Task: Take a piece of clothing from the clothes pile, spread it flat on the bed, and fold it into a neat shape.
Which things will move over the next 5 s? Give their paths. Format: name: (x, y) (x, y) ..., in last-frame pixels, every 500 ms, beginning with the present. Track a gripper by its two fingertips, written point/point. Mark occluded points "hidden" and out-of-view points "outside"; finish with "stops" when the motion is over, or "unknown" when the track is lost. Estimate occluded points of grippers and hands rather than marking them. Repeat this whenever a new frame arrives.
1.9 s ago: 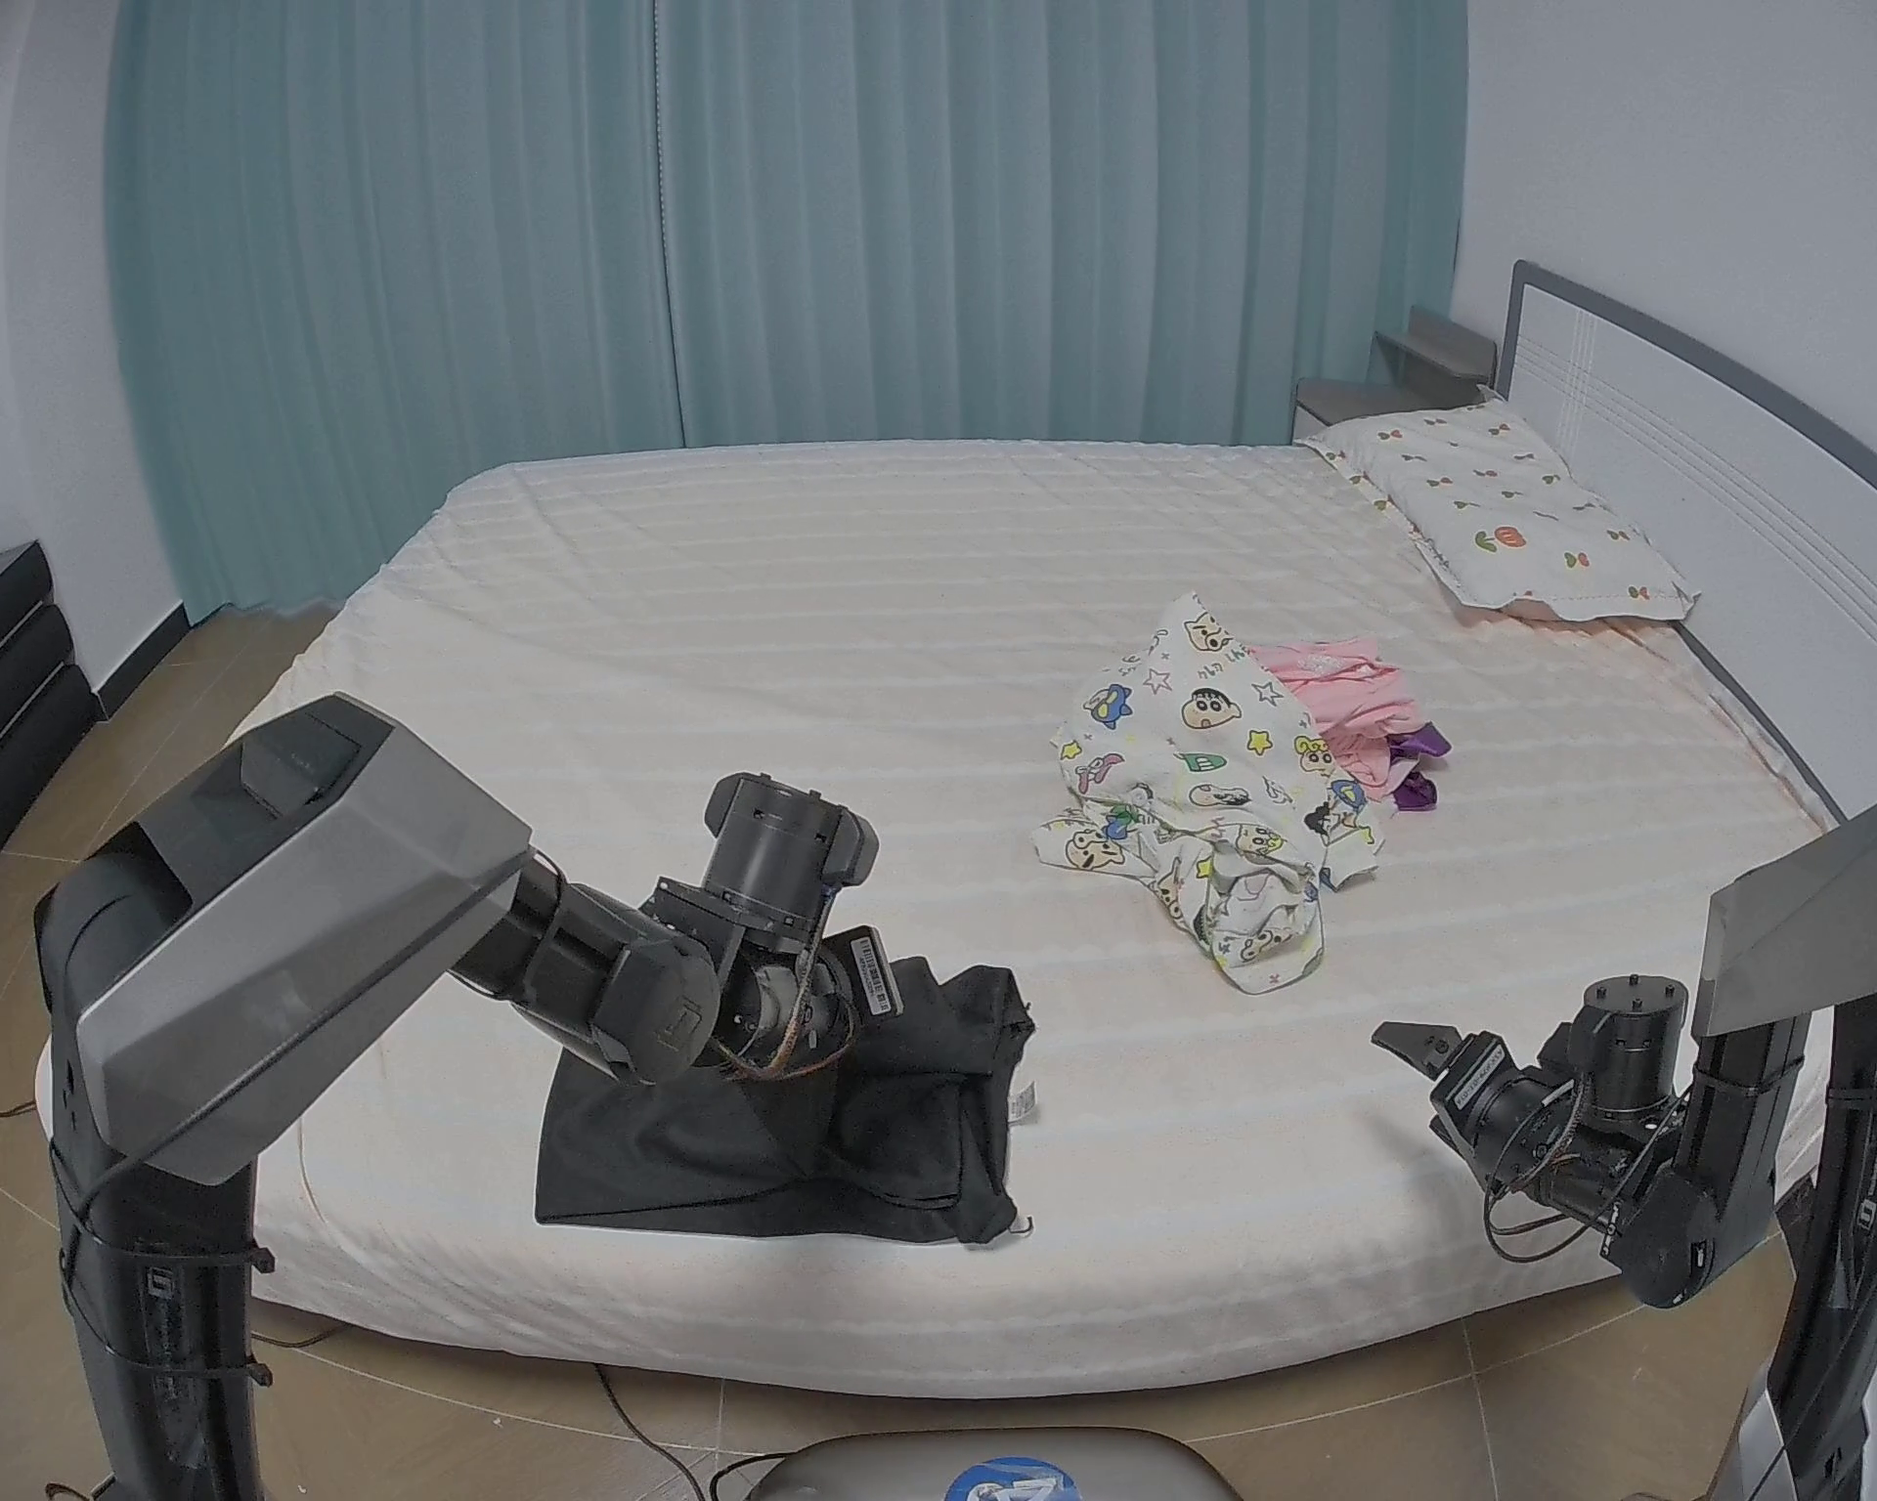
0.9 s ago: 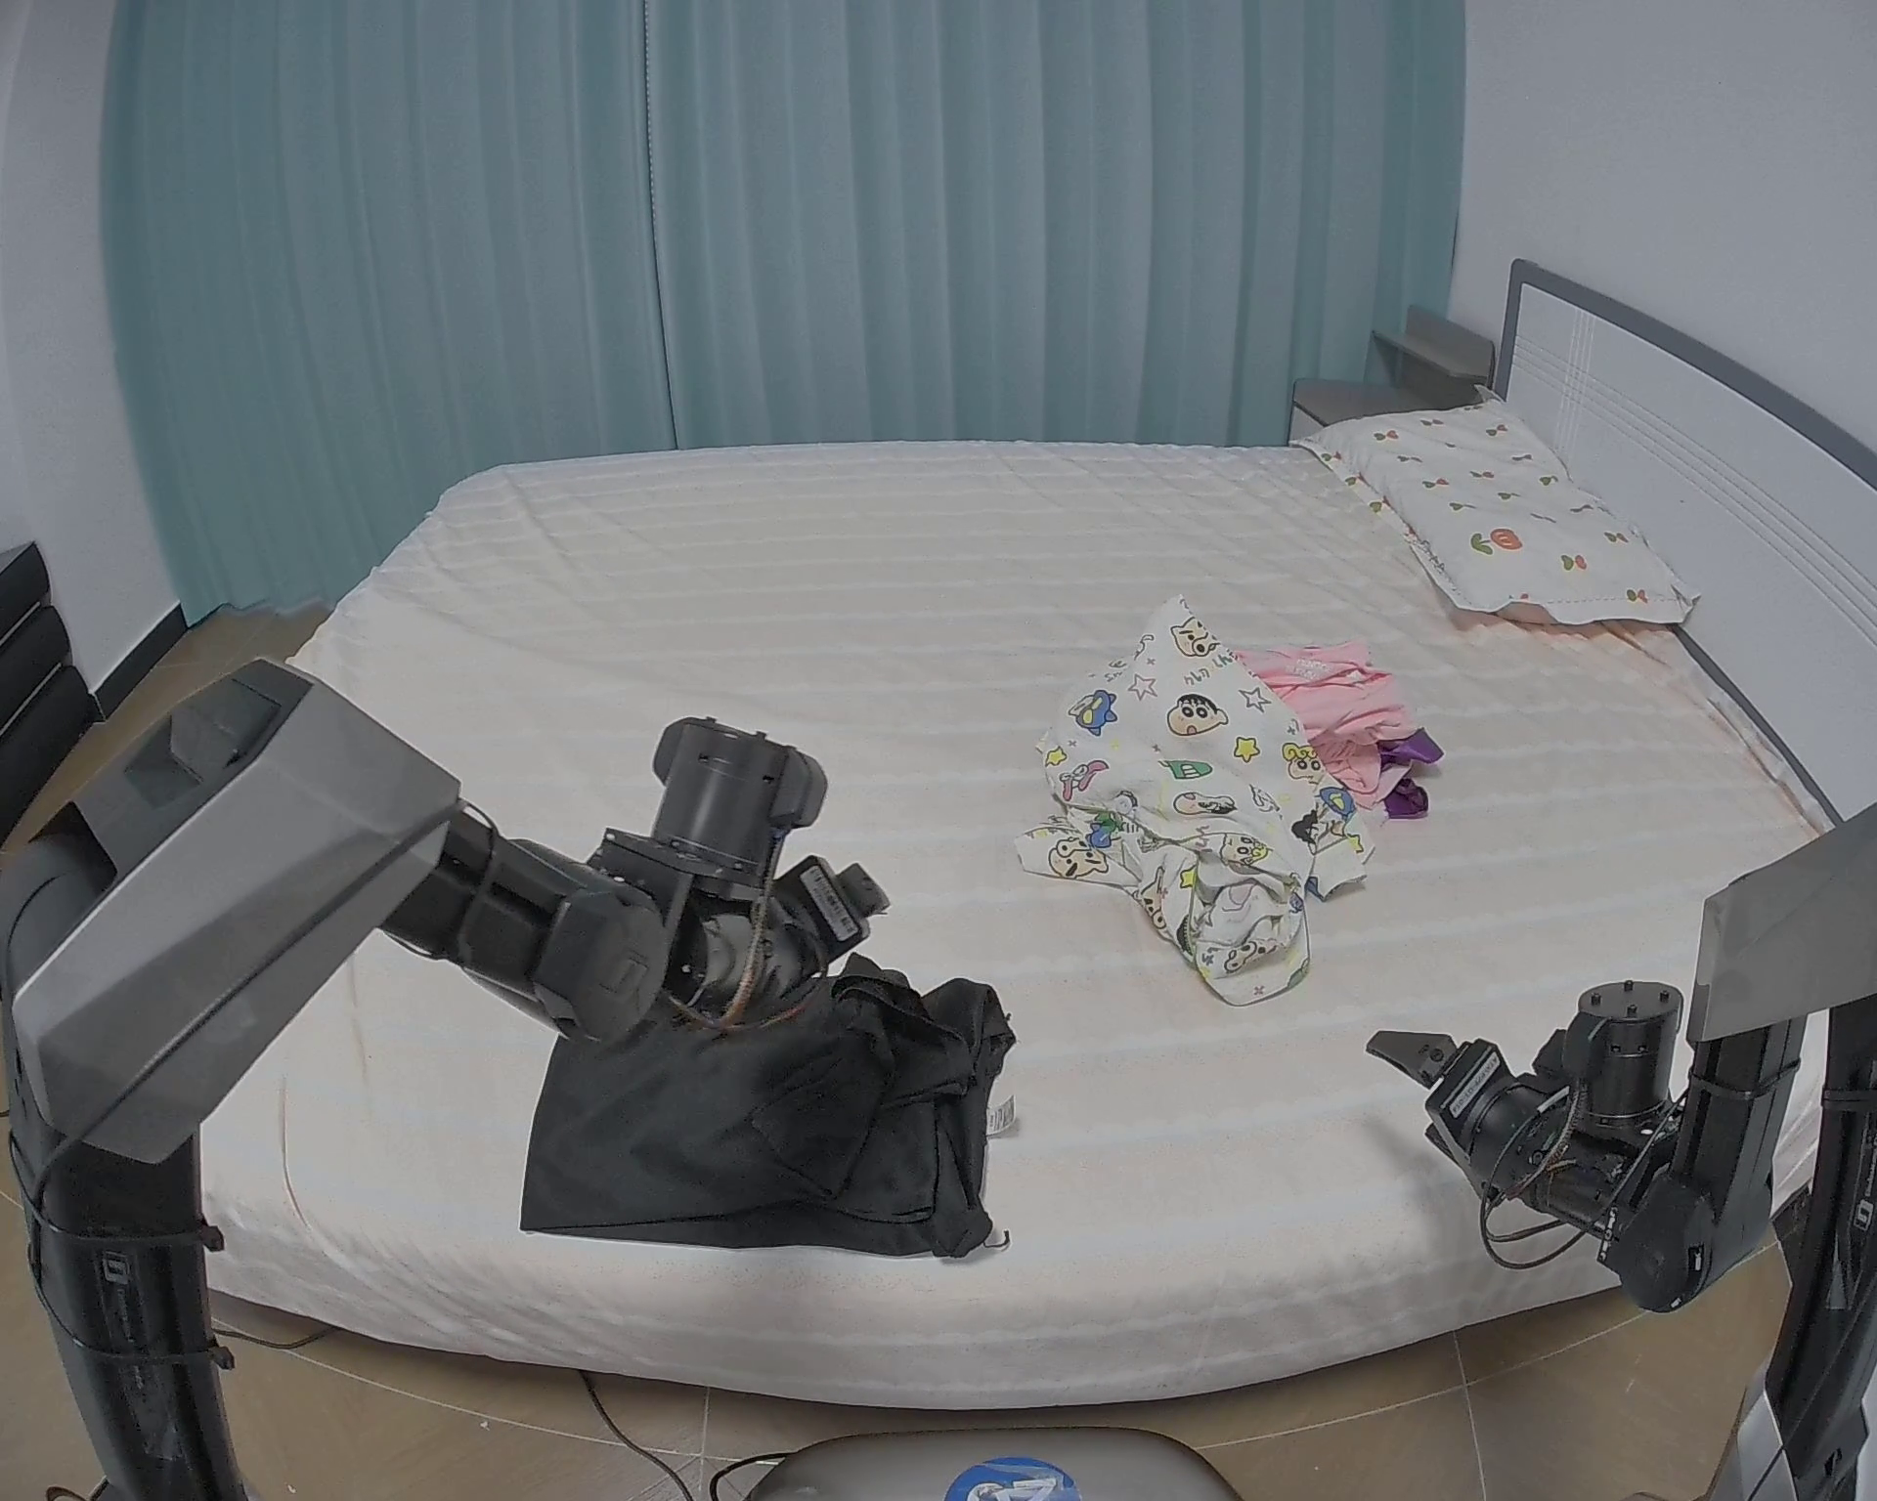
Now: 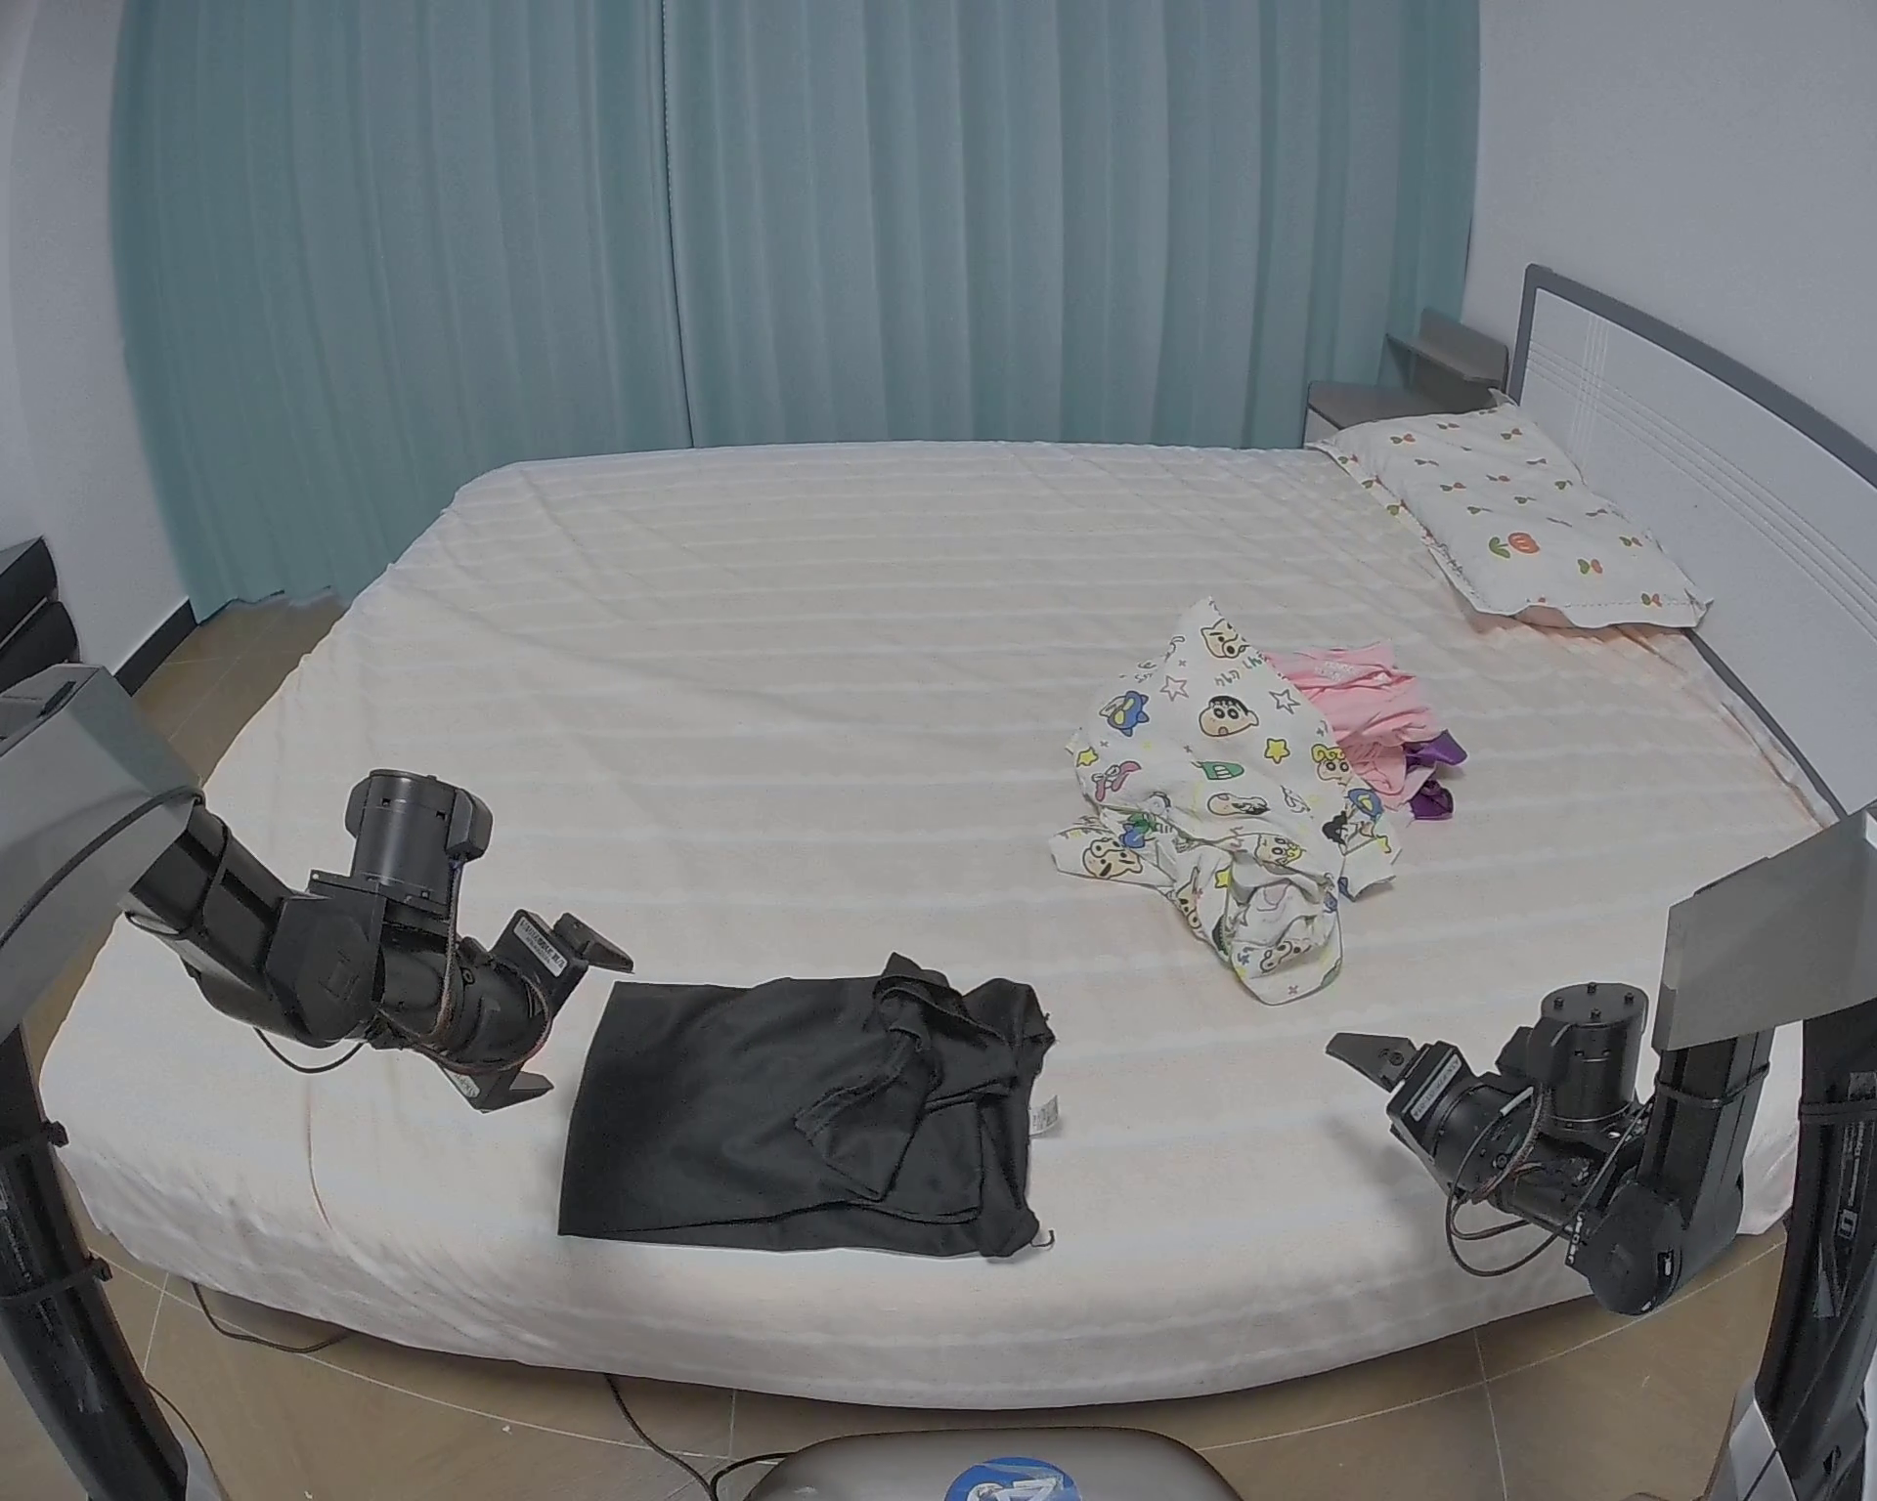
black pants: (810, 1117) (933, 1117) (1049, 1120) (1067, 1132) stops
robot's left gripper: (550, 1082)/(627, 969) (546, 1099)/(615, 981) (538, 1106)/(602, 987) (539, 1106)/(602, 987) (540, 1111)/(603, 993) stops
robot's right gripper: (1327, 1039)/(1388, 1119) (1224, 1032)/(1306, 1089) (1133, 1050)/(1244, 1091) (1053, 1066)/(1185, 1086) (1093, 1112)/(1144, 1115) (1195, 1122)/(1202, 1123) (1265, 1141)/(1274, 1143) (1259, 1040)/(1361, 1075) (1143, 969)/(1244, 1025) (1067, 970)/(1167, 1026) (1192, 911)/(1275, 976)

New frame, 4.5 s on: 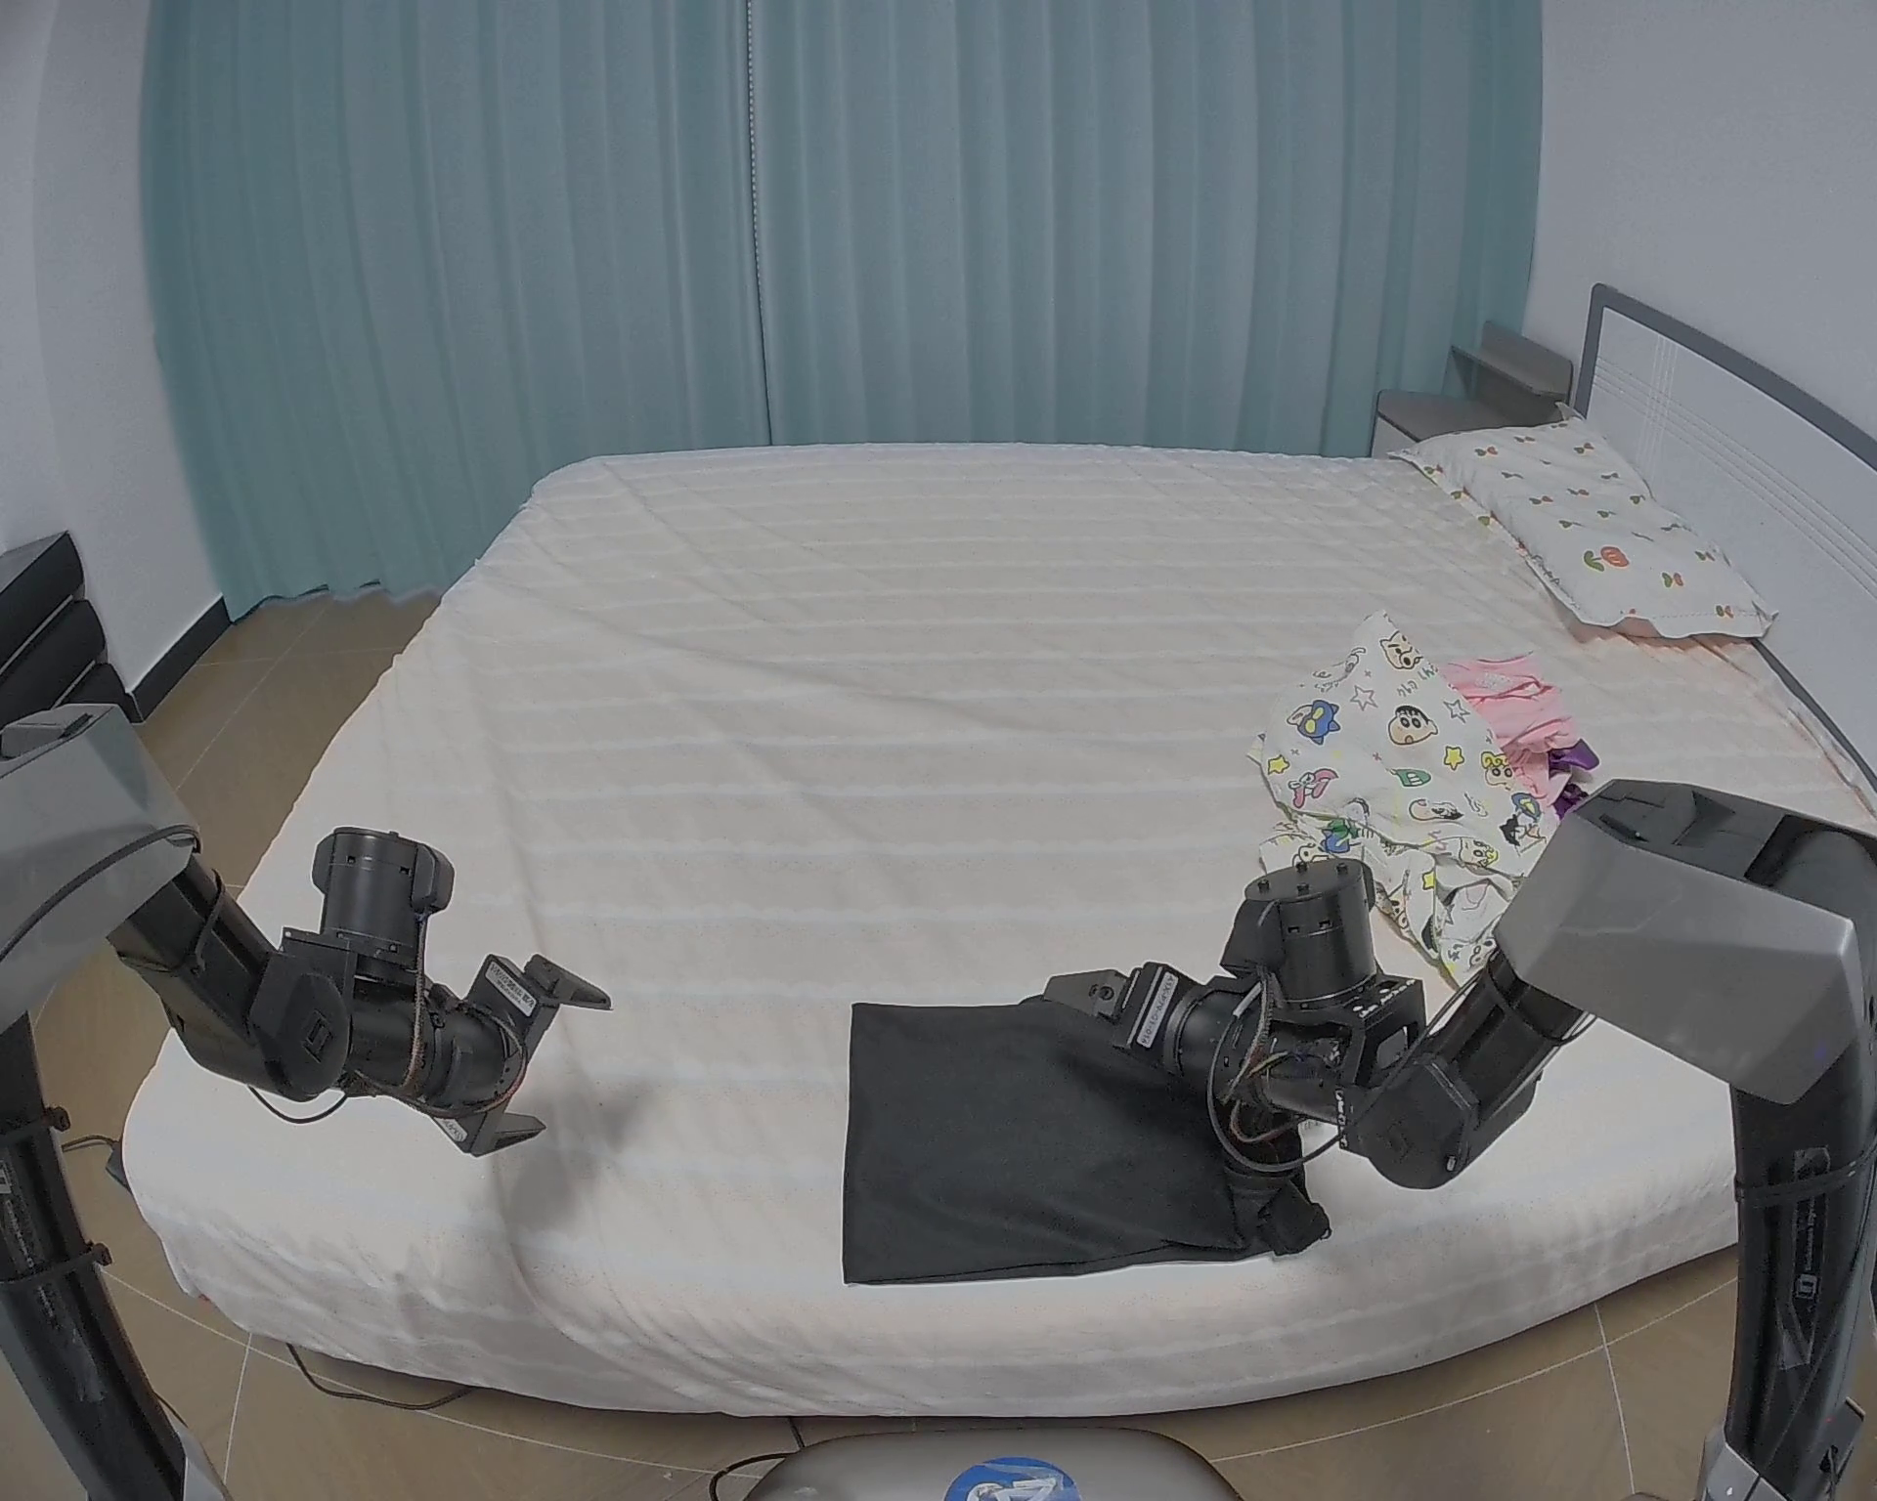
robot's right gripper: (1067, 970)/(1167, 1026) (1192, 911)/(1275, 976) (1208, 932)/(1290, 991) (1249, 971)/(1254, 973) (1245, 947)/(1309, 992) (1261, 1036)/(1345, 1086) (1241, 1138)/(1328, 1156) (1309, 1179)/(1315, 1179) (1339, 1192)/(1351, 1193) (1309, 1109)/(1400, 1130) (1258, 947)/(1337, 990)

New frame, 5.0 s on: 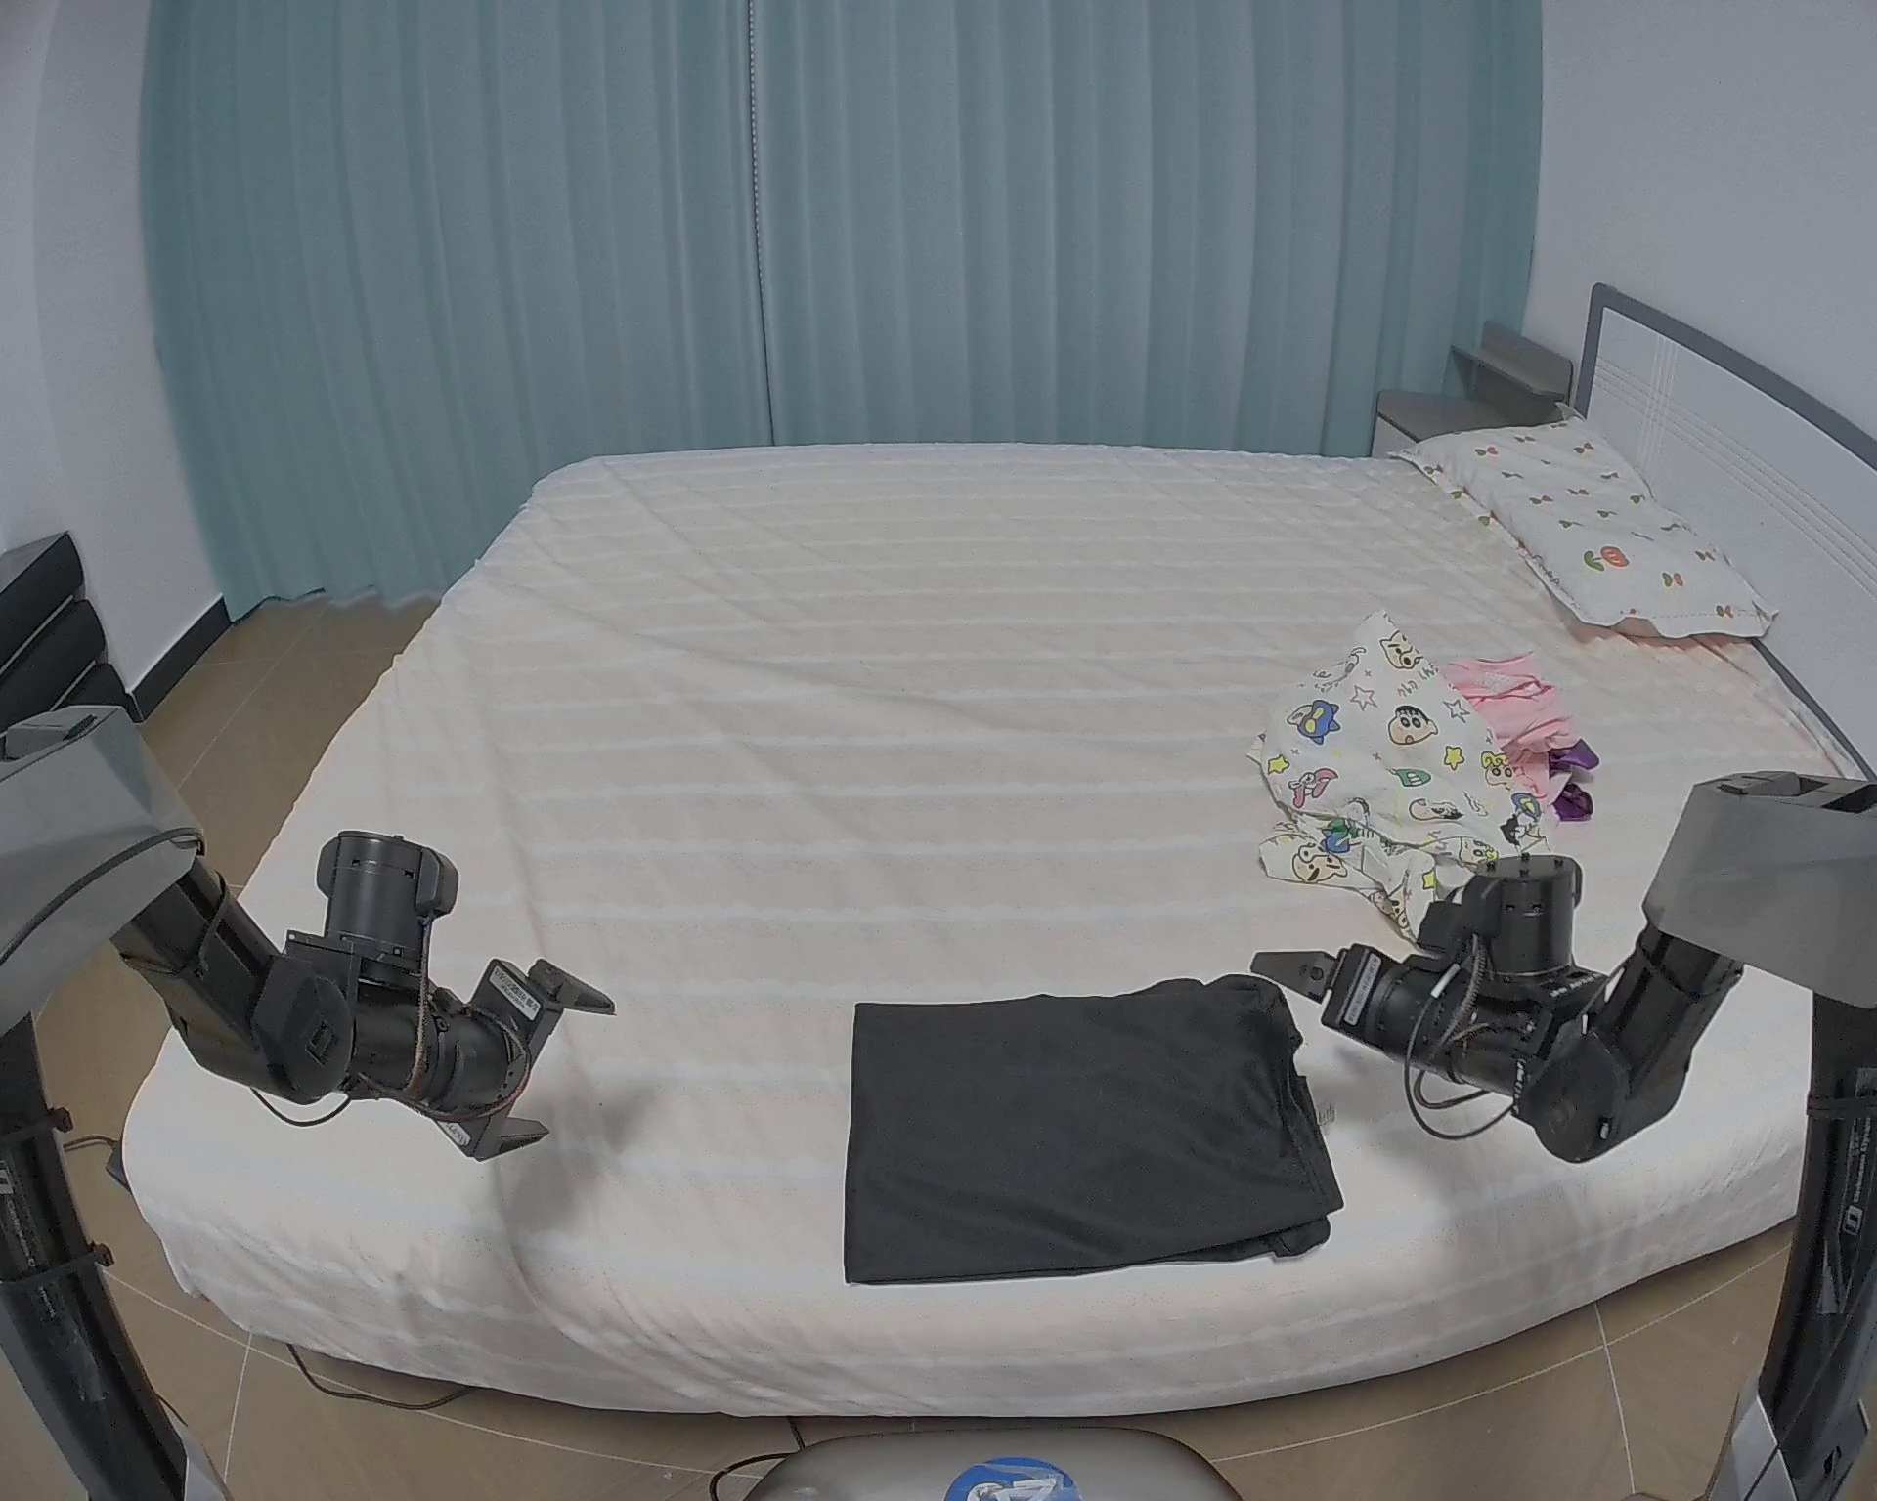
black pants: (1082, 1132) (1082, 1132) (1082, 1132) (1086, 1164) (1088, 1192) (1088, 1196) (1087, 1196) (1090, 1194) (1103, 1190) stops
robot's right gripper: (1258, 947)/(1337, 990) (1260, 971)/(1264, 974) (1260, 952)/(1317, 1004) (1264, 982)/(1329, 1044) (1249, 1055)/(1320, 1097) (1218, 1115)/(1295, 1134) (1172, 1146)/(1254, 1150) (1210, 1156)/(1220, 1157) (1232, 1144)/(1241, 1145) (1238, 1121)/(1247, 1123) (1247, 1124)/(1255, 1126)

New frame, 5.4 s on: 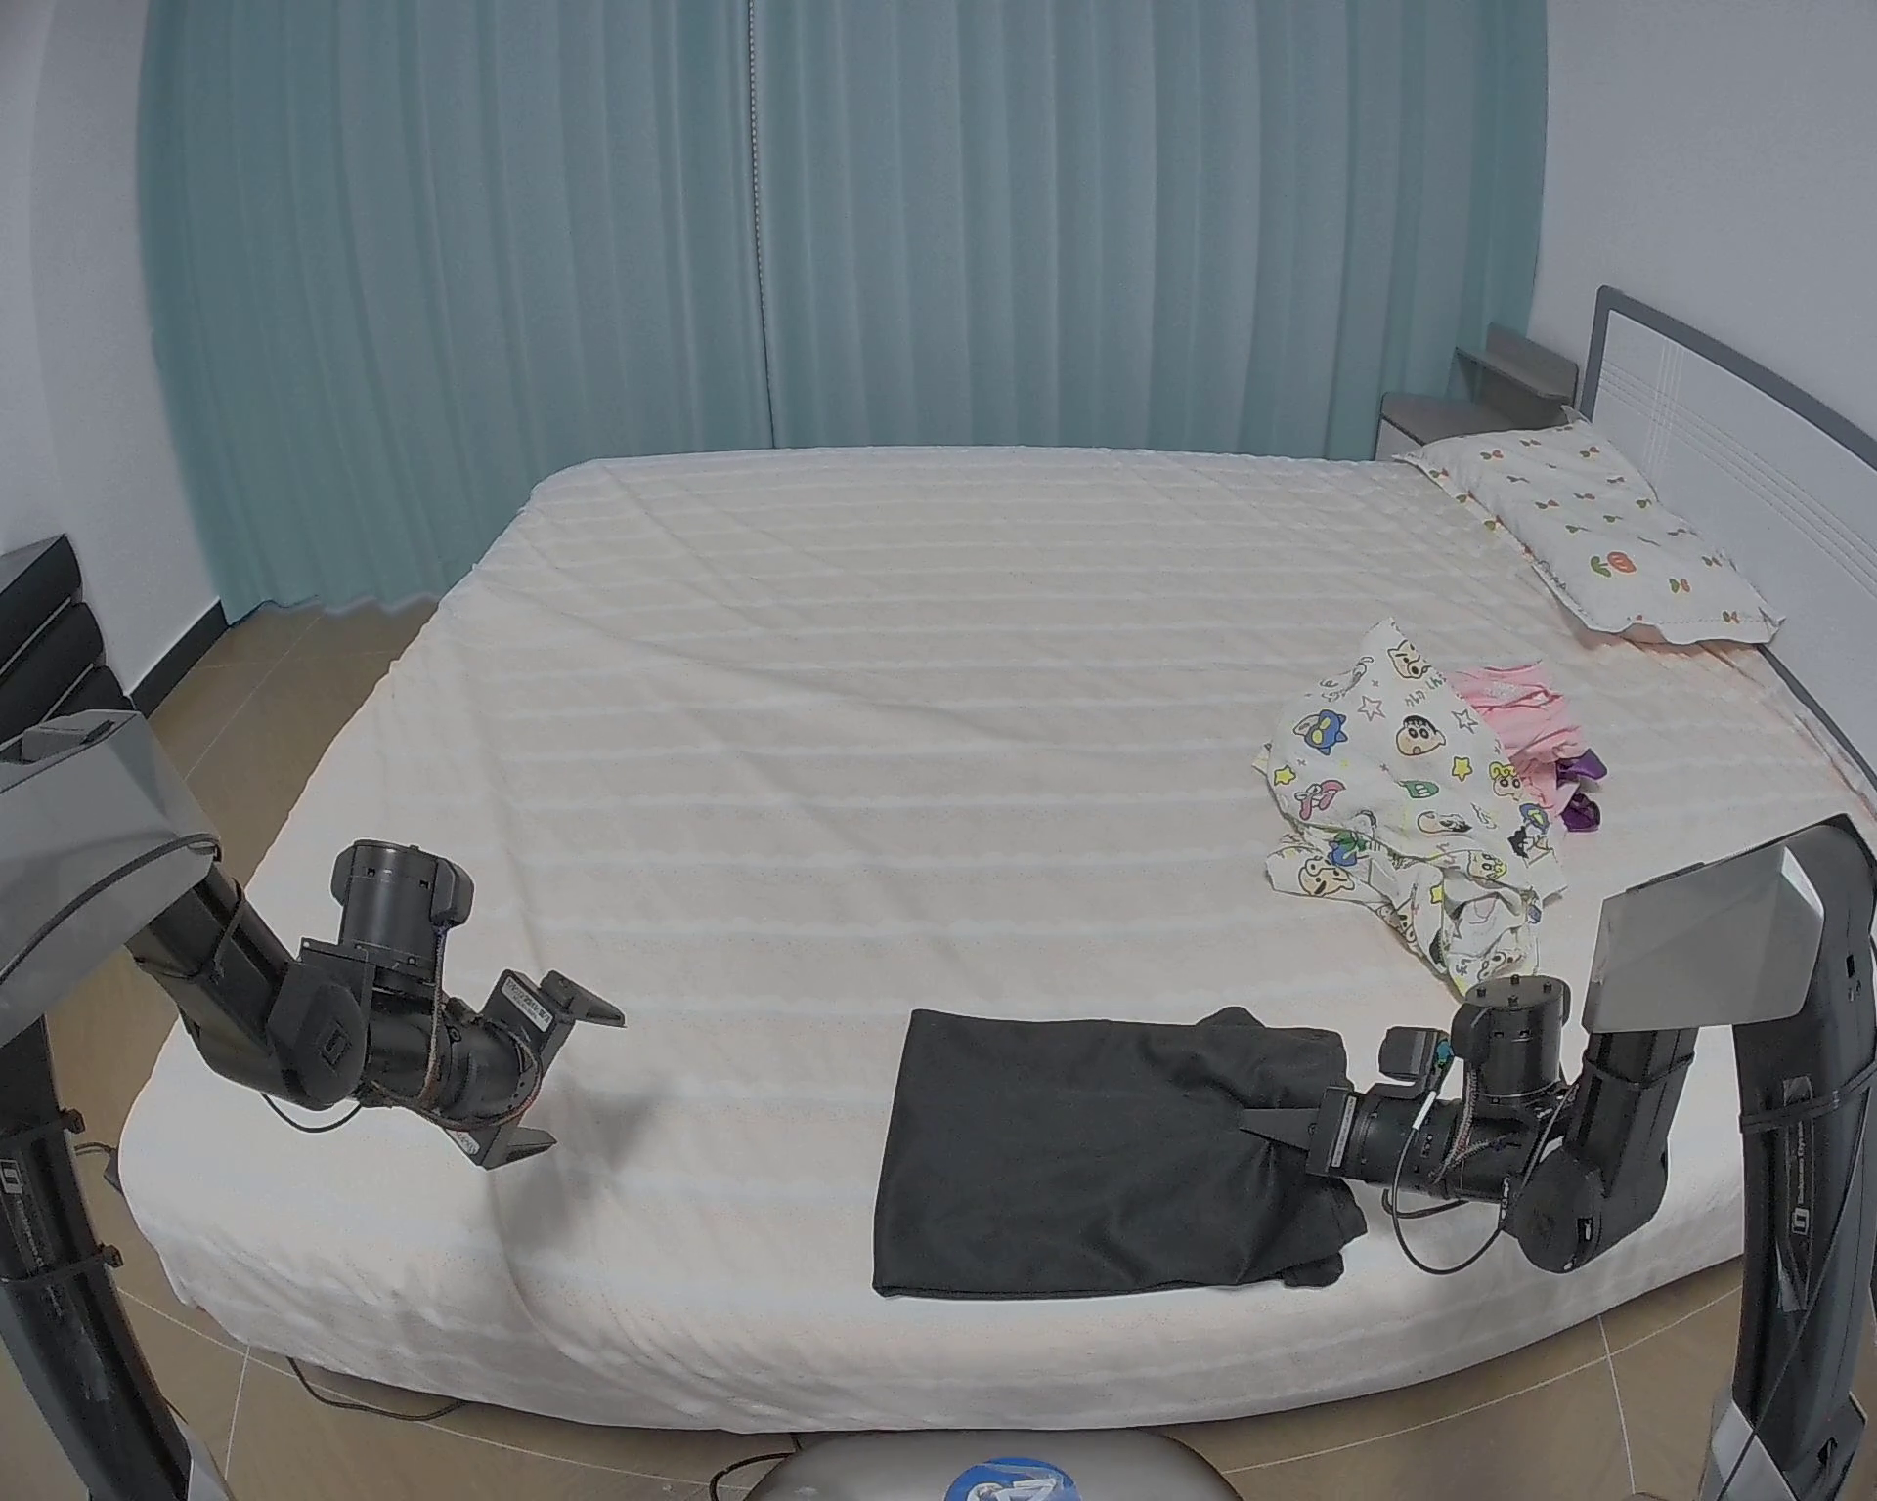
black pants: (1120, 1155) (1126, 1146) (1147, 1152) (1159, 1157) (1179, 1155) (1176, 1143) (1164, 1137) (1163, 1153) stops
robot's left gripper: (556, 1134)/(622, 1019) (557, 1133)/(623, 1018) (576, 1147)/(646, 1032) (582, 1152)/(653, 1038) stops
robot's right gripper: (1249, 1107)/(1257, 1108) (1265, 1083)/(1273, 1085) (1282, 1084)/(1290, 1086) (1293, 1089)/(1301, 1091) (1316, 1074)/(1324, 1076) (1312, 1063)/(1320, 1065) (1293, 1072)/(1301, 1074) (1280, 1083)/(1309, 1089) (1341, 1028)/(1407, 1059) (1314, 1003)/(1353, 1041) (1351, 1002)/(1355, 1006)

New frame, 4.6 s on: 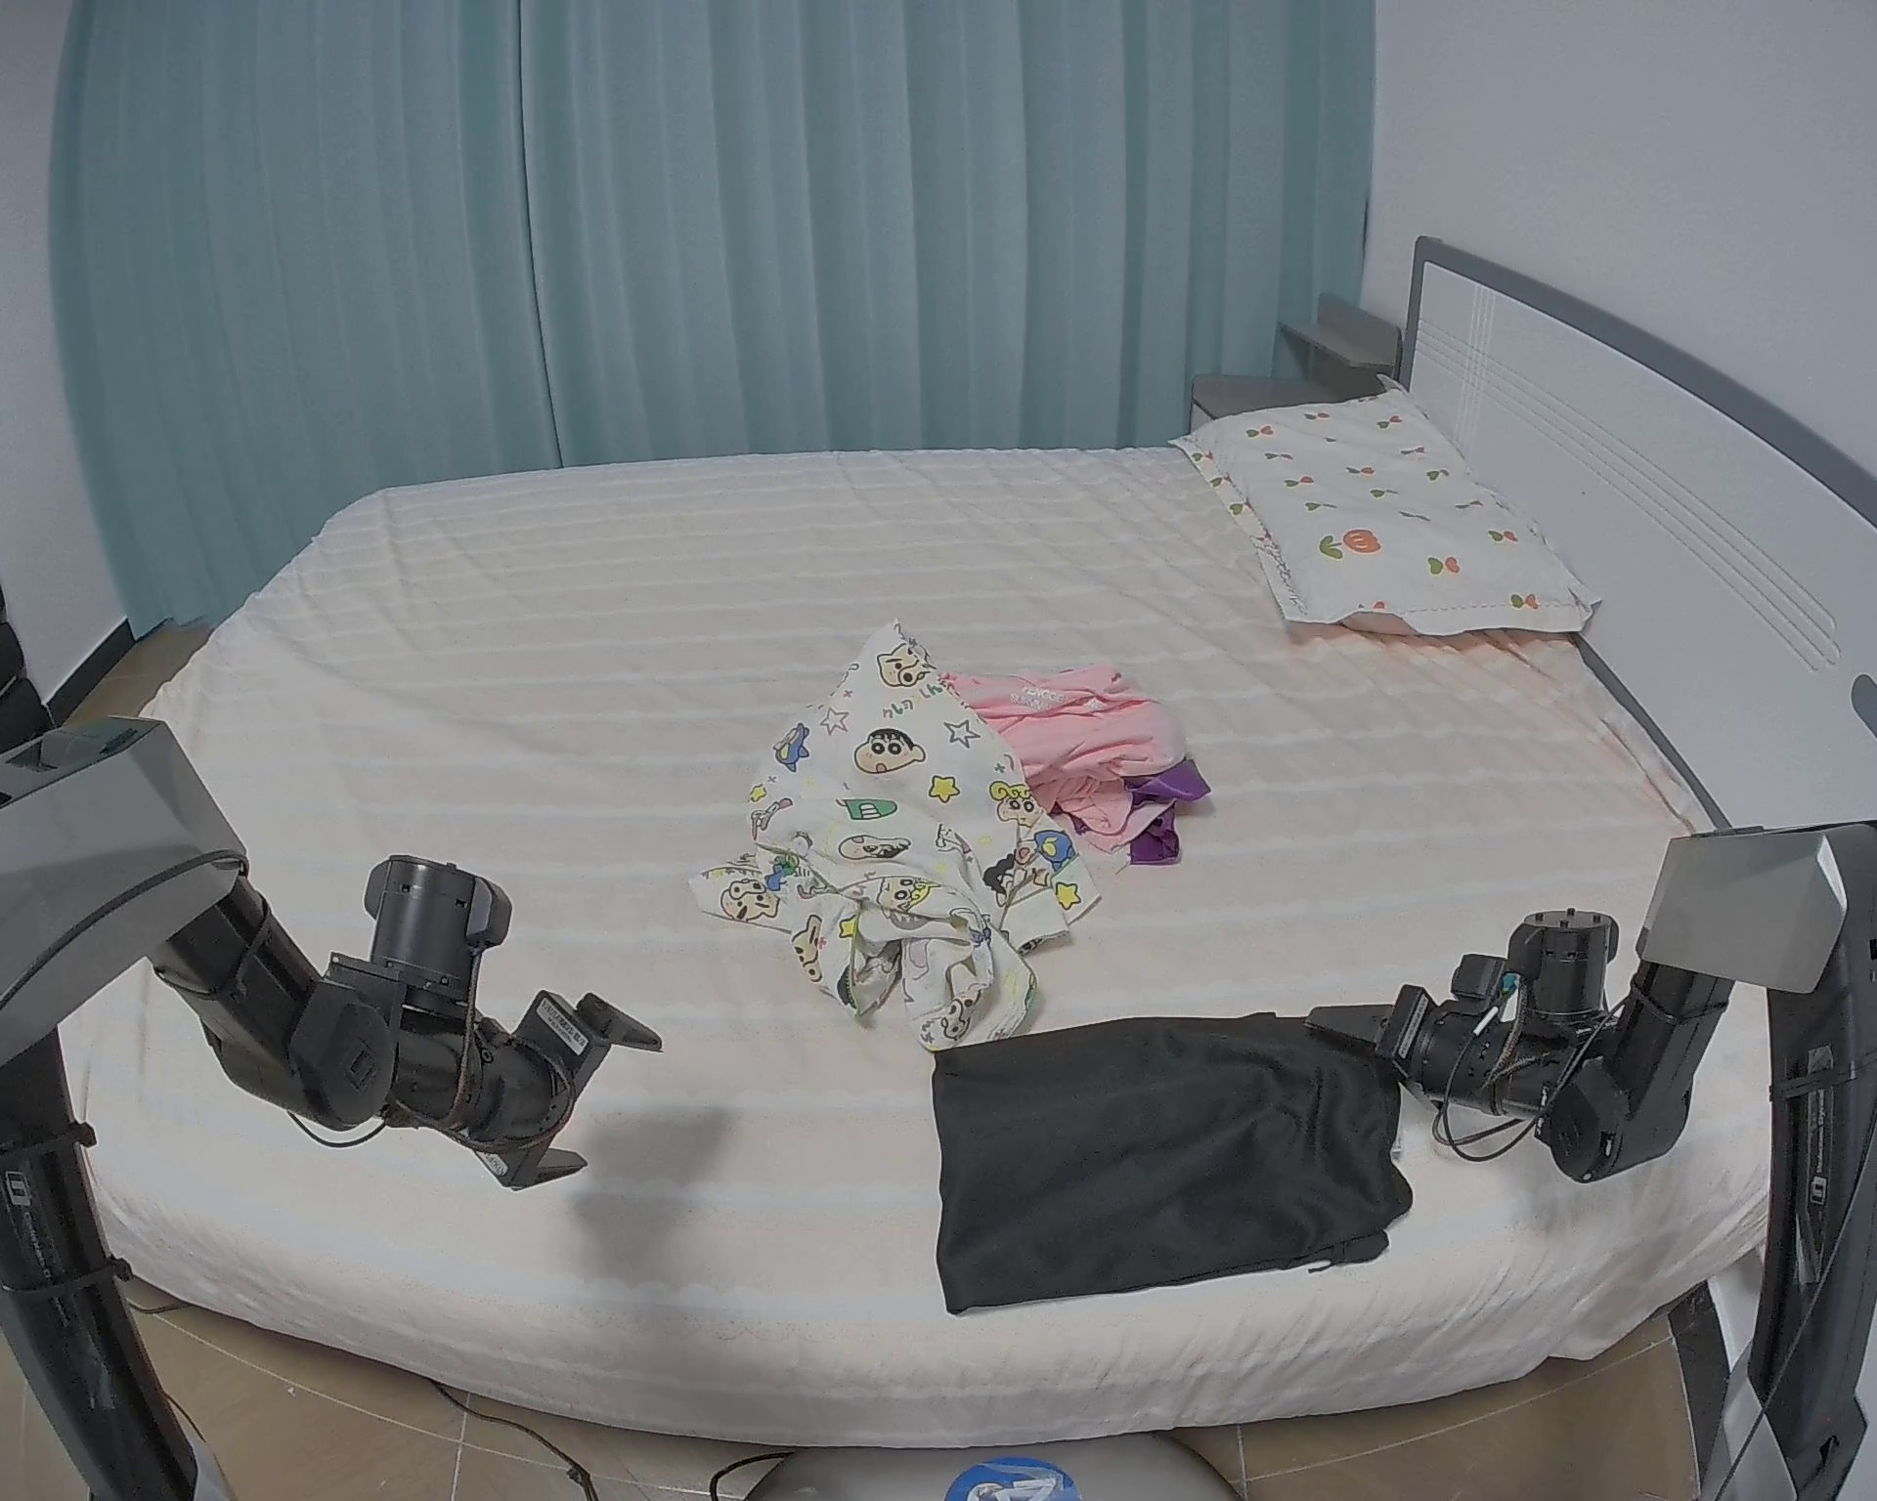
robot's right gripper: (1324, 1012)/(1341, 1028) (1353, 995)/(1357, 999) (1344, 967)/(1400, 1020) (1394, 1055)/(1458, 1088) (1368, 1146)/(1417, 1164) (1400, 1180)/(1404, 1181) (1406, 1197)/(1426, 1200) (1391, 1028)/(1459, 1057) (1237, 979)/(1308, 1015) (1255, 999)/(1323, 1038) (1231, 969)/(1304, 1007)

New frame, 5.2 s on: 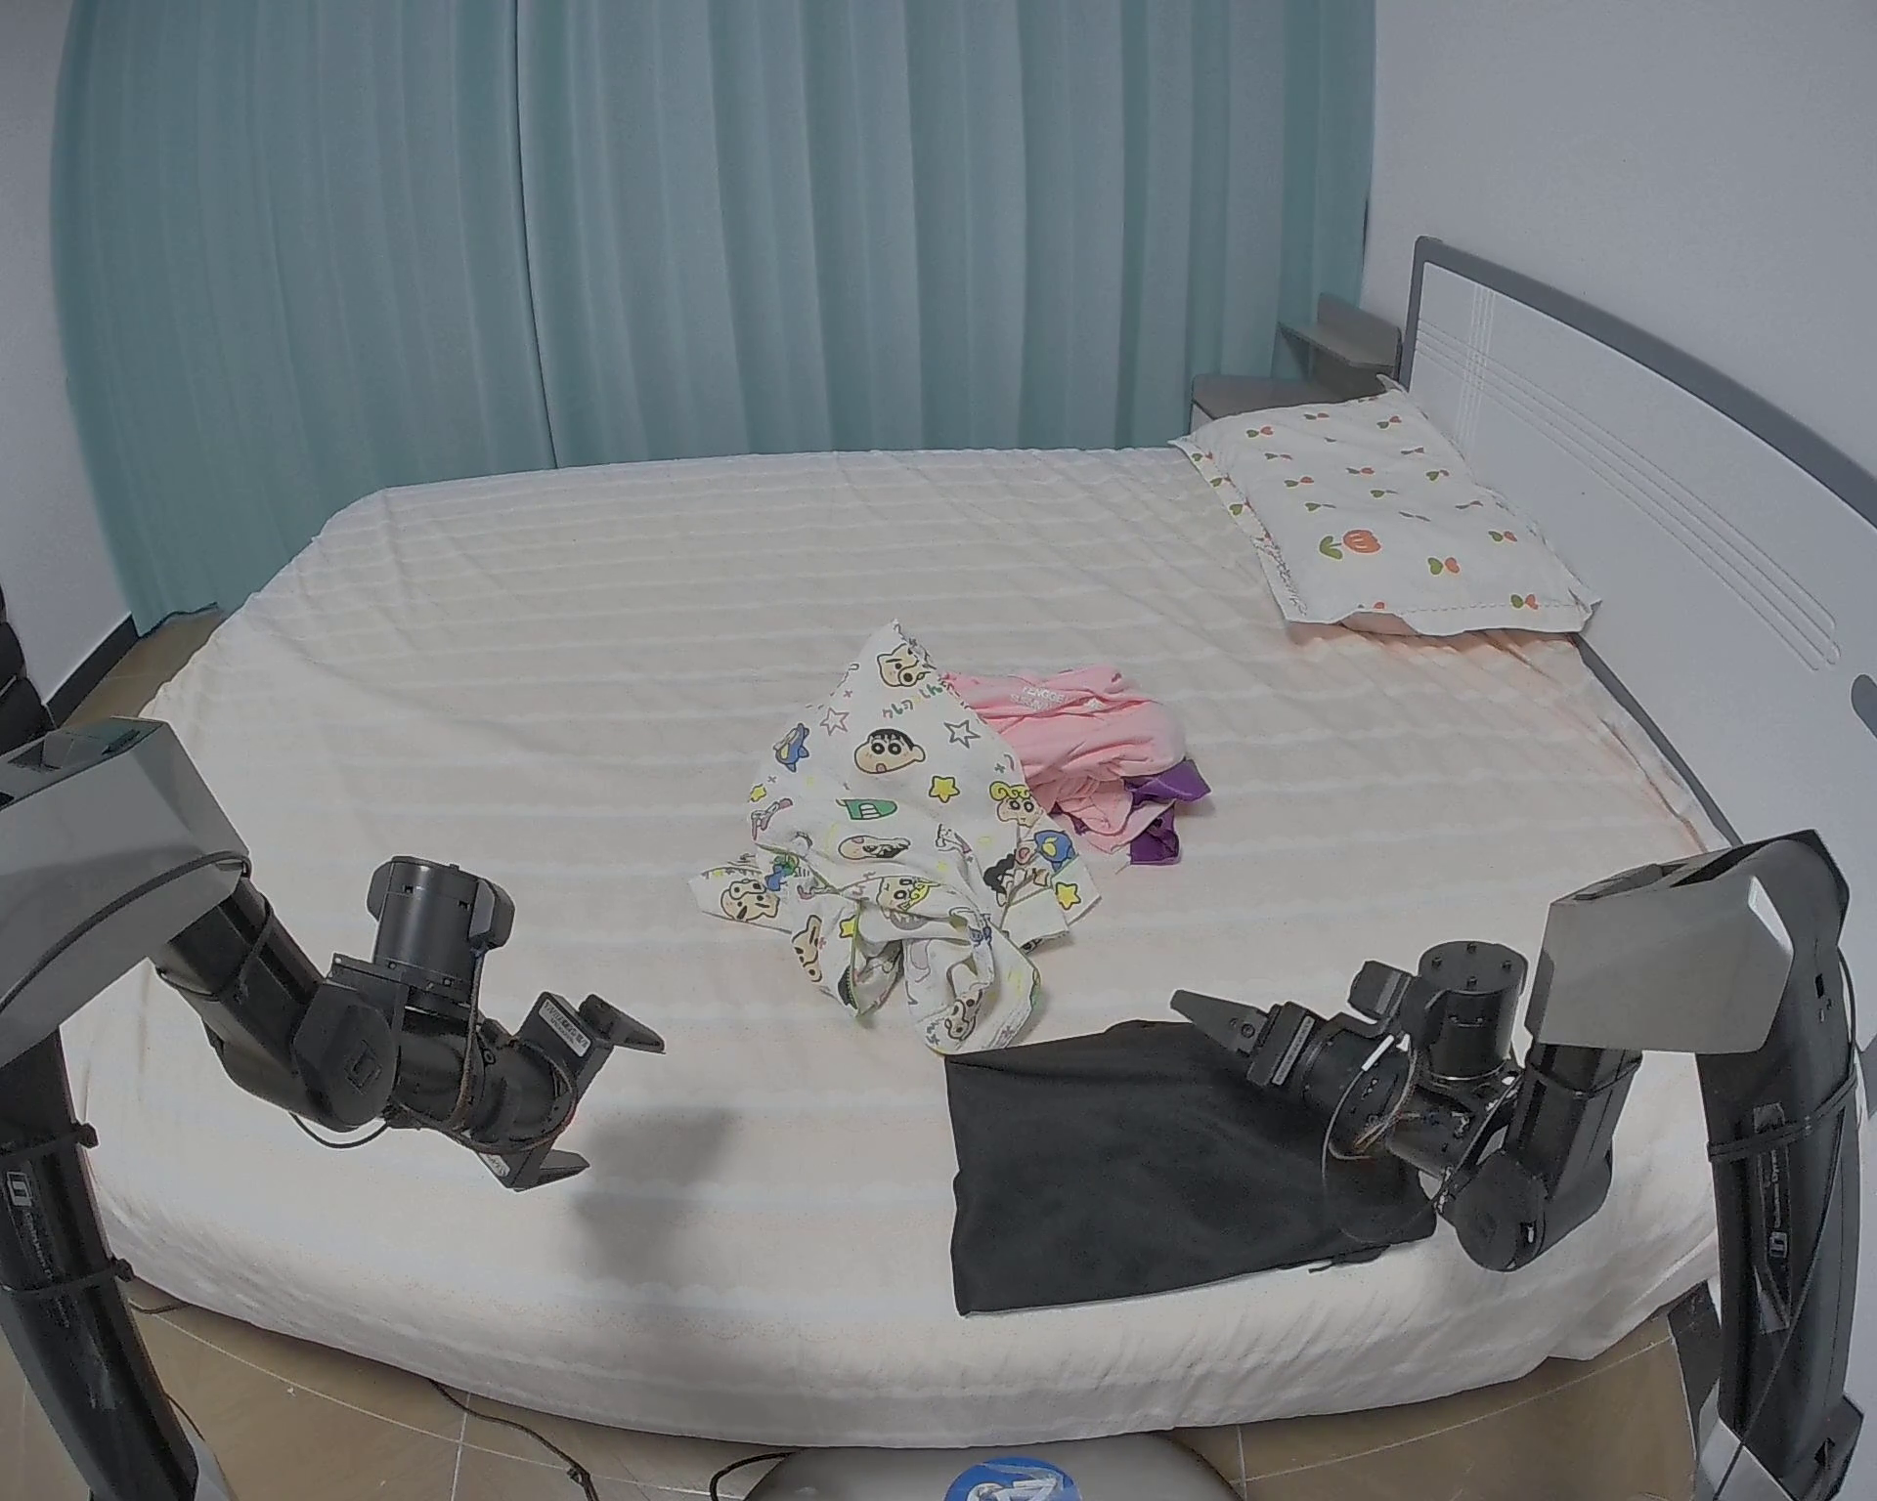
black pants: (1185, 1158) (1185, 1158) (1182, 1158) (1134, 1168) (1087, 1178) (1067, 1183) stops
robot's left gripper: (588, 1158)/(661, 1045) (588, 1158)/(661, 1046) (589, 1156)/(661, 1043) (588, 1155)/(660, 1042) (552, 1092)/(629, 973) (352, 956)/(447, 831) (57, 961)/(137, 832) outside outside outside/(67, 1246) (30, 1240)/(149, 1270)
robot's right gripper: (1181, 995)/(1255, 1035) (1227, 981)/(1297, 1029) (1298, 957)/(1366, 1012) (1300, 970)/(1369, 1024) (1330, 968)/(1403, 1017) (1465, 925)/(1539, 951) (1631, 982)/(1693, 981) (1682, 1205)/(1754, 1142) (1709, 1320)/(1807, 1199) (1741, 1278)/(1846, 1200) (1745, 1284)/(1854, 1193)

